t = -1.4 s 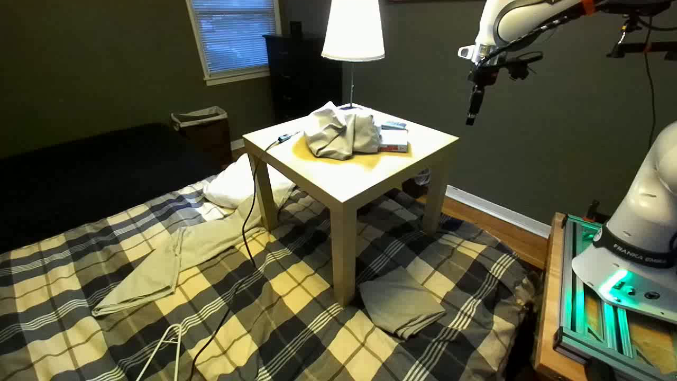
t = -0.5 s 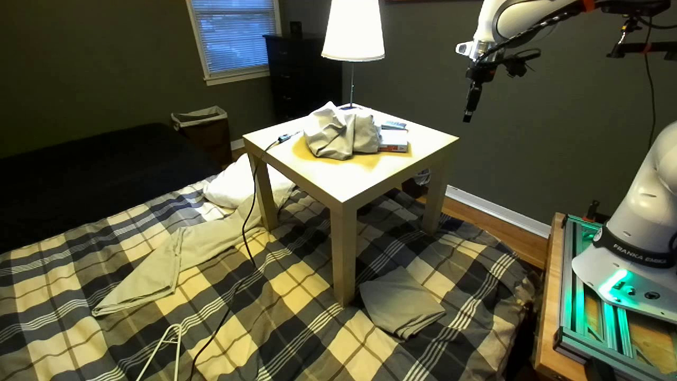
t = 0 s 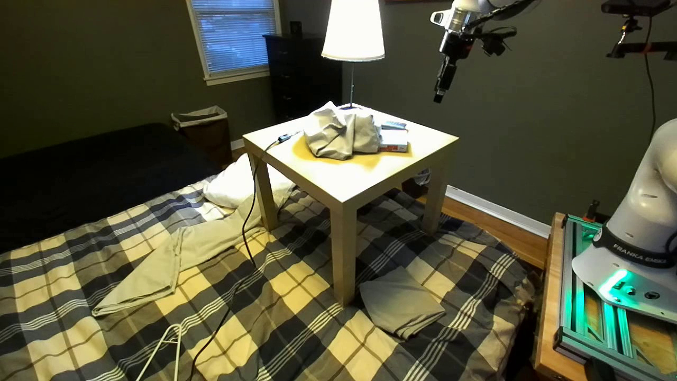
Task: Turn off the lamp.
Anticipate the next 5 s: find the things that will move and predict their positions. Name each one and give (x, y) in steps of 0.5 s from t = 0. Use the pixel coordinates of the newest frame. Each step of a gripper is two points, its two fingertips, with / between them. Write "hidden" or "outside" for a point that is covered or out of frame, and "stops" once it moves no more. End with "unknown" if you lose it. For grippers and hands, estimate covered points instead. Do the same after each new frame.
gripper: (438, 91)/(438, 102) (407, 83)/(404, 95) (374, 81)/(368, 93) (348, 82)/(340, 92) (348, 82)/(340, 92) (339, 78)/(331, 88) (319, 91)/(311, 99) (306, 108)/(304, 110) (298, 122)/(298, 122) (296, 126)/(296, 127) (292, 130)/(291, 130)

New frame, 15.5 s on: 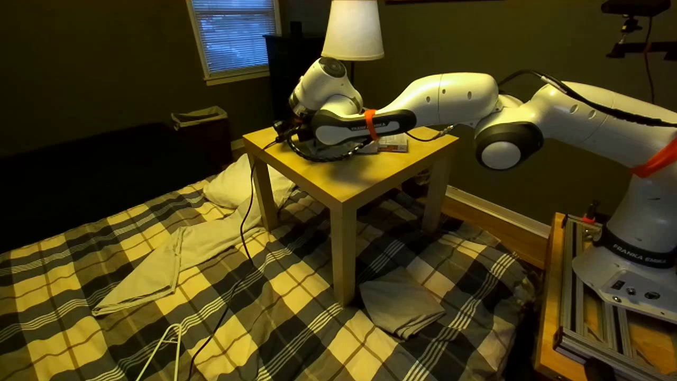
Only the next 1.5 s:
gripper: (280, 134)/(280, 134) (280, 129)/(280, 129) (290, 109)/(279, 114) (318, 92)/(307, 98)

